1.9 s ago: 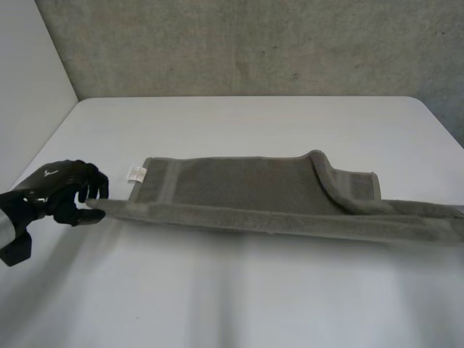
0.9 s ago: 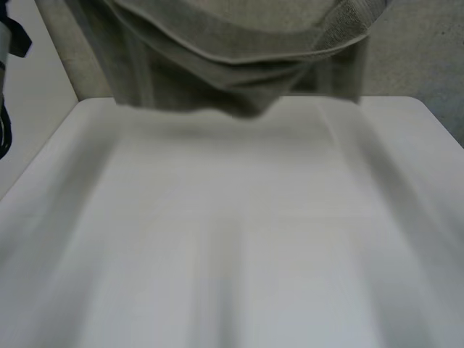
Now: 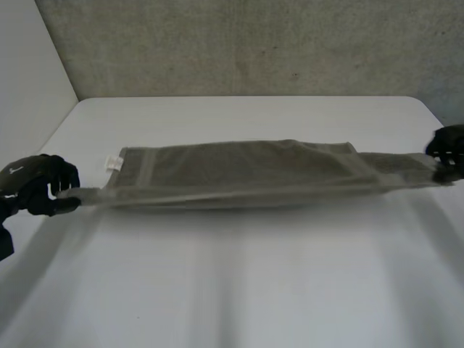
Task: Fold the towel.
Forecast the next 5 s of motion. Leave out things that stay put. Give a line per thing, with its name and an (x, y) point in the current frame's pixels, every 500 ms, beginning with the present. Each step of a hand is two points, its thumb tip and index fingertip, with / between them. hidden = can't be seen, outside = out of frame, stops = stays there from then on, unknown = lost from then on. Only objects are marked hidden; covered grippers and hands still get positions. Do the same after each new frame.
gray towel: (250, 175) (255, 205) (250, 190) (247, 181) (247, 181) (246, 181) (254, 183) (263, 186) (270, 189) stops
left robot hand: (79, 202)/(77, 187) (101, 208)/(100, 193) (118, 175)/(116, 162) (130, 161)/(126, 134) (130, 171)/(131, 131) (128, 191)/(133, 150) (128, 196)/(133, 154) (128, 197)/(134, 154) (137, 199)/(143, 156) (175, 206)/(184, 169) (213, 212)/(225, 182)
right robot hand: (434, 178)/(428, 154) (424, 198)/(411, 177) (396, 170)/(392, 153) (378, 155)/(377, 123) (388, 179)/(372, 146) (381, 208)/(365, 176) (337, 204)/(320, 171) (285, 192)/(266, 158) (251, 186)/(232, 150) (294, 209)/(273, 165) (337, 231)/(314, 179)

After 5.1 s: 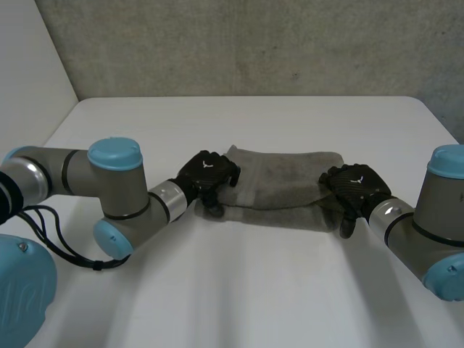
gray towel: (271, 189) (268, 191) (262, 201) (267, 198) (261, 198) (249, 200) (240, 200) (235, 201) (230, 201) stops
left robot hand: (220, 214)/(233, 185) (211, 210)/(220, 191) (204, 231)/(213, 215) (195, 239)/(210, 203) (195, 211)/(208, 164) (201, 160)/(208, 107) (206, 157)/(209, 109) (209, 186)/(212, 150) (212, 216)/(215, 190) (213, 223)/(215, 190) (212, 225)/(214, 180)
right robot hand: (345, 236)/(322, 182) (341, 235)/(323, 183) (339, 227)/(324, 187) (344, 208)/(332, 179) (325, 200)/(307, 165) (290, 199)/(261, 147) (278, 202)/(246, 142) (282, 207)/(252, 147) (285, 213)/(258, 151) (275, 215)/(252, 157) (261, 216)/(242, 163)

